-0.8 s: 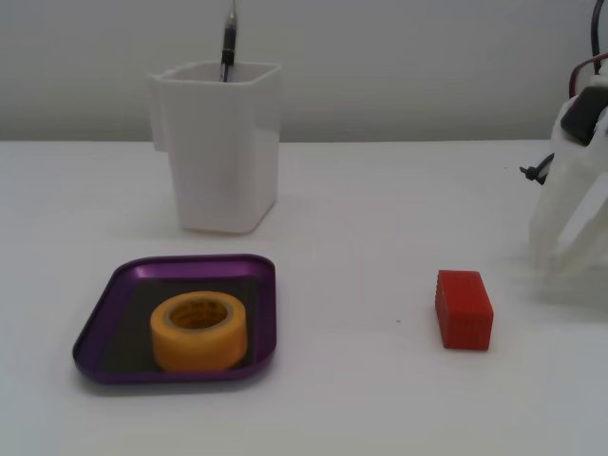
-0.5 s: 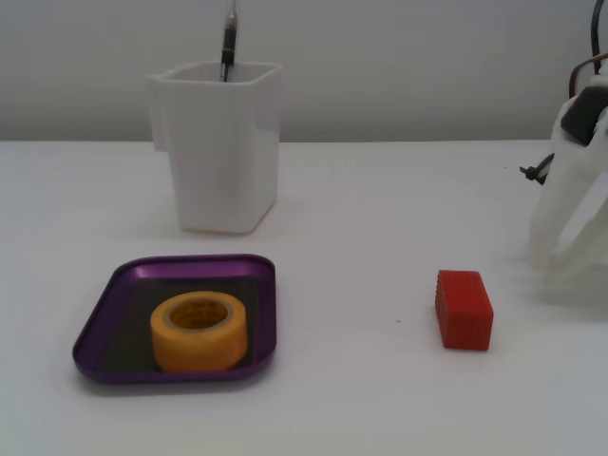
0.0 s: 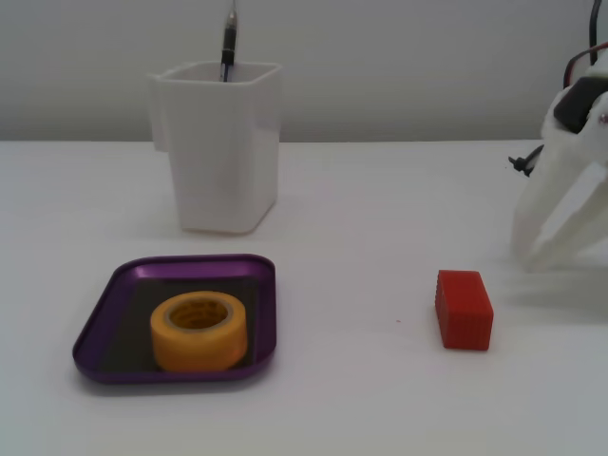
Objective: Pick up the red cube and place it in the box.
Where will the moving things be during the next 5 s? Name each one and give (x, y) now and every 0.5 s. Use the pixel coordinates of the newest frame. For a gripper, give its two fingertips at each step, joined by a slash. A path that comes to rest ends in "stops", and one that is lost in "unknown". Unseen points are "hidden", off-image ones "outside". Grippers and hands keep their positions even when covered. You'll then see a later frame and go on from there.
red cube: (464, 310) (464, 310) (464, 310) (464, 310) (466, 310) (438, 241) (388, 126) (266, 220) (218, 251) (216, 244) (204, 255)
purple tray: (181, 318) (181, 318) (181, 318) (181, 318) (181, 318) (181, 318) (181, 318) (181, 318) (168, 313) stops
yellow tape roll: (199, 331) (199, 331) (199, 331) (199, 331) (199, 331) (199, 331) (199, 331) (199, 331) (183, 324) stops
gripper: (550, 284)/(550, 284) (513, 199)/(513, 199) (508, 247)/(434, 235) (507, 311)/(421, 308) (518, 341)/(454, 340) (524, 353)/(508, 353) (419, 142)/(405, 131) (257, 253)/(244, 245) (221, 291)/(209, 284) (208, 270)/(196, 263) (217, 269)/(204, 261)

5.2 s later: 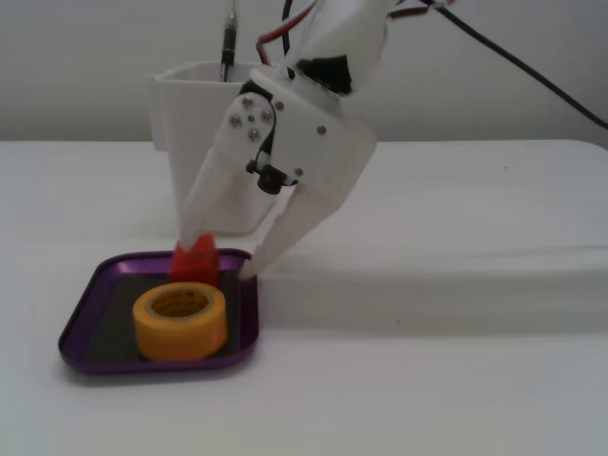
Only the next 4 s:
red cube: (194, 265) (214, 265) stops
purple tray: (164, 312) (195, 309) stops
yellow tape roll: (180, 321) (210, 319) stops
gripper: (229, 277)/(199, 261) (290, 210)/(234, 184) (463, 67)/(412, 23) (502, 209)/(460, 169) (539, 285)/(494, 258) (545, 285)/(539, 281) stops

